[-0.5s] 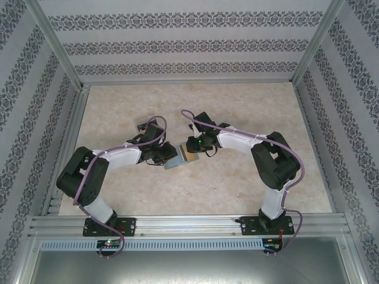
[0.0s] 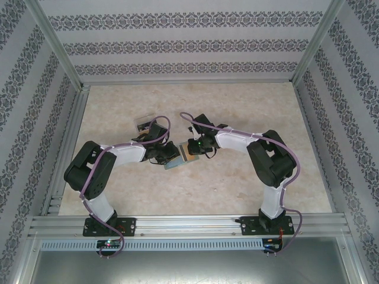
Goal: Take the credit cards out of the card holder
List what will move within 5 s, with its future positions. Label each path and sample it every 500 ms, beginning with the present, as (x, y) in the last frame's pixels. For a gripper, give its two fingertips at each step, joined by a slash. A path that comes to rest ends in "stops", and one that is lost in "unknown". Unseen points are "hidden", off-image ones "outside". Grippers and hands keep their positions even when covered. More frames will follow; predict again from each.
orange card with black stripe: (187, 152) (187, 152) (187, 152) (188, 152) (188, 152) (187, 152) (185, 153) (184, 153) (184, 153) (184, 154) (178, 154)

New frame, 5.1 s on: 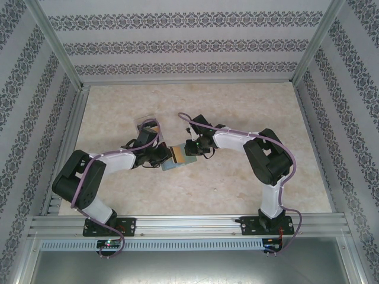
orange card with black stripe: (176, 154) (168, 144) (159, 133) (154, 131) (152, 133) (151, 137) stops
robot's left gripper: (171, 156)/(172, 156) (163, 153)/(163, 153) (156, 137)/(156, 137) (147, 126)/(147, 126) (147, 128)/(147, 128) (149, 131)/(149, 132) (148, 134)/(148, 134) (146, 131)/(147, 133) (142, 127)/(144, 130) (127, 113)/(148, 121) (114, 147)/(136, 141)
robot's right gripper: (188, 153)/(190, 153) (187, 153)/(191, 153) (185, 139)/(200, 139) (188, 132)/(205, 132) (190, 133)/(208, 133) (191, 132)/(209, 132) (192, 132)/(210, 132) (193, 131)/(210, 132) (192, 132)/(209, 133) (189, 135)/(206, 135) (189, 139)/(207, 138)

